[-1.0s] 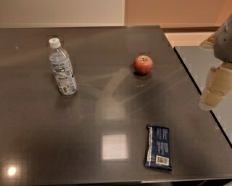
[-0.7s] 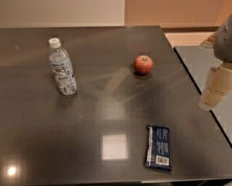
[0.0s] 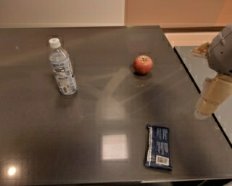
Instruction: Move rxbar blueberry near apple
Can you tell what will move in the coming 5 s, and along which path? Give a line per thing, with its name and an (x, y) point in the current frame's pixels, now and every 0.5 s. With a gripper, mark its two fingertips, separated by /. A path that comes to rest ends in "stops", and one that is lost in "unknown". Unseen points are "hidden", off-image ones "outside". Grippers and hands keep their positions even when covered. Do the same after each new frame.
dark blue snack bar: (158, 147) (158, 147) (158, 147) (158, 147) (158, 147) (158, 147) (158, 147) (157, 145) (158, 147) (160, 145) (163, 137)
robot gripper: (190, 55)/(199, 117) (173, 69)/(192, 133) (162, 81)/(186, 144) (154, 89)/(180, 151) (148, 97)/(175, 155) (146, 103)/(176, 161) (146, 110)/(174, 161) (147, 117)/(171, 159) (152, 128)/(166, 153) (157, 126)/(169, 149) (164, 118)/(167, 126)

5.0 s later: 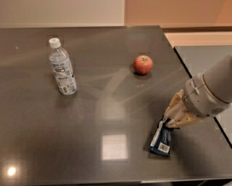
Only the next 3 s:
dark blue snack bar: (163, 137) (164, 113) (163, 93) (160, 80) (158, 73) (159, 75) (159, 79)
robot gripper: (164, 118)/(167, 126) (168, 96)/(170, 103) (168, 78)/(169, 84) (165, 67)/(166, 72) (163, 61)/(163, 66) (163, 61)/(163, 69) (163, 59)/(162, 74)

